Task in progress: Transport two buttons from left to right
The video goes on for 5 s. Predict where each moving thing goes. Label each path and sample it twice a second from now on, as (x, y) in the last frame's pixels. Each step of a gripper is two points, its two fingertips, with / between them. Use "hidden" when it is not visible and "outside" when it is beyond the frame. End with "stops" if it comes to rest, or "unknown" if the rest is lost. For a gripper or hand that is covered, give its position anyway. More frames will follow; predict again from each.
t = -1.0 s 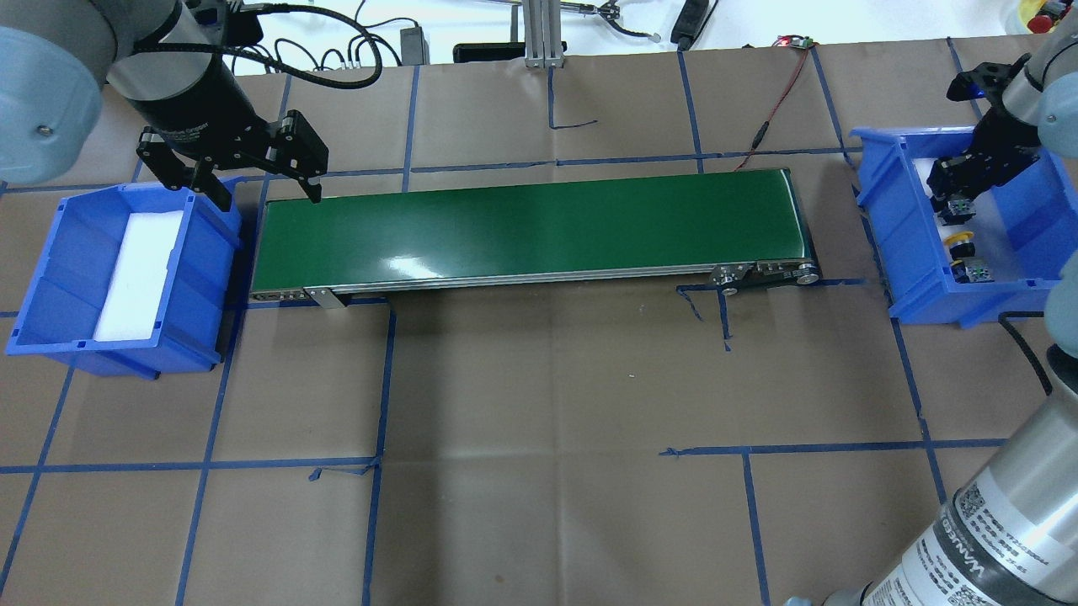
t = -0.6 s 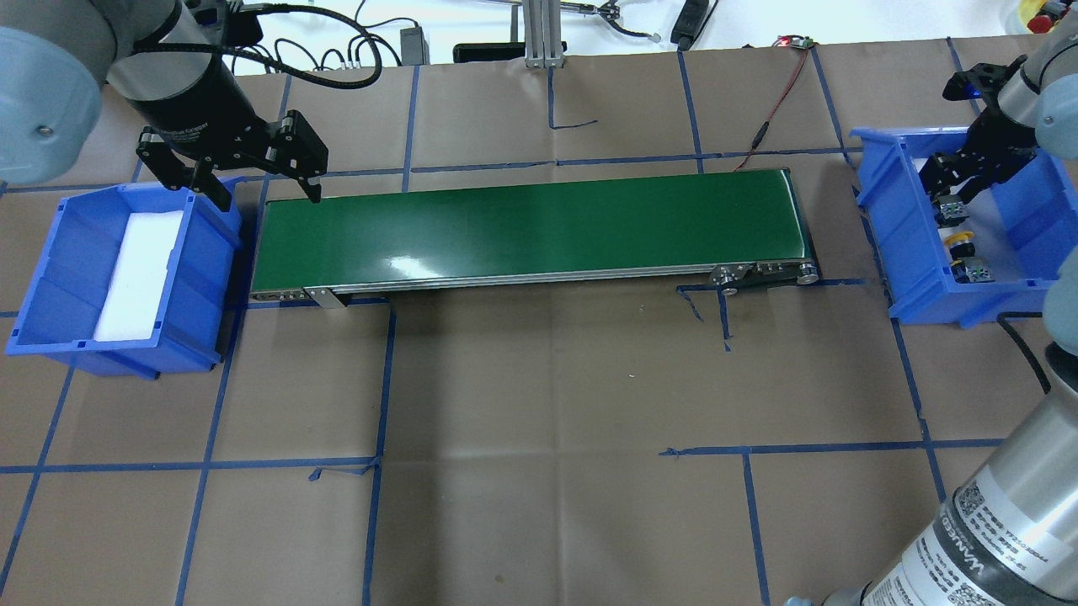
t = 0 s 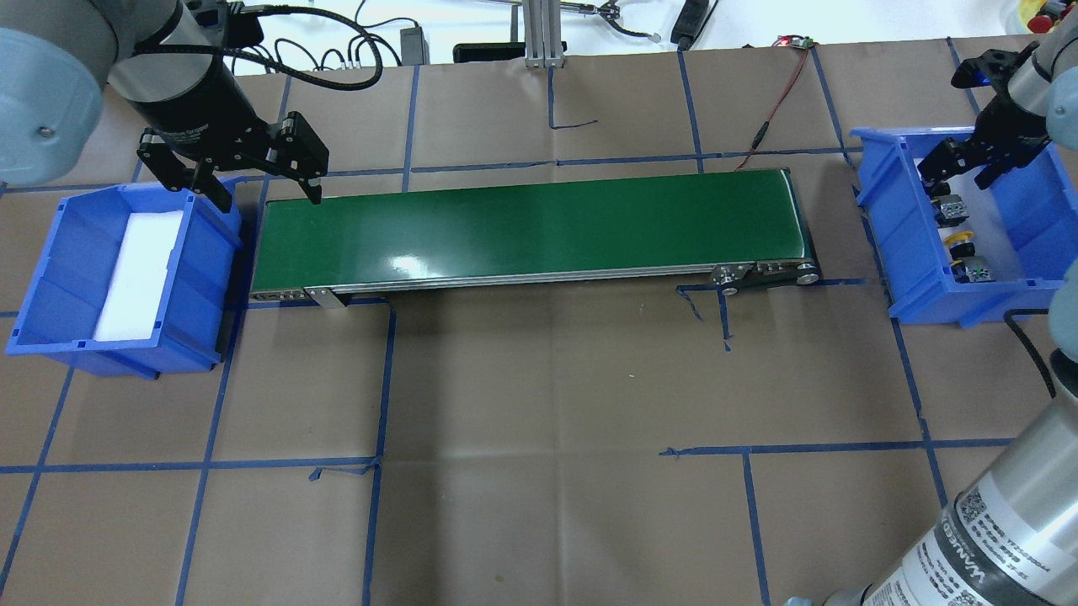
robot's right gripper: (925, 191)/(980, 183) (963, 139)/(1030, 131) (902, 121)/(974, 115) (788, 131)/(870, 138) (734, 145)/(821, 153) (733, 174)/(821, 180) (740, 180)/(829, 185) stops

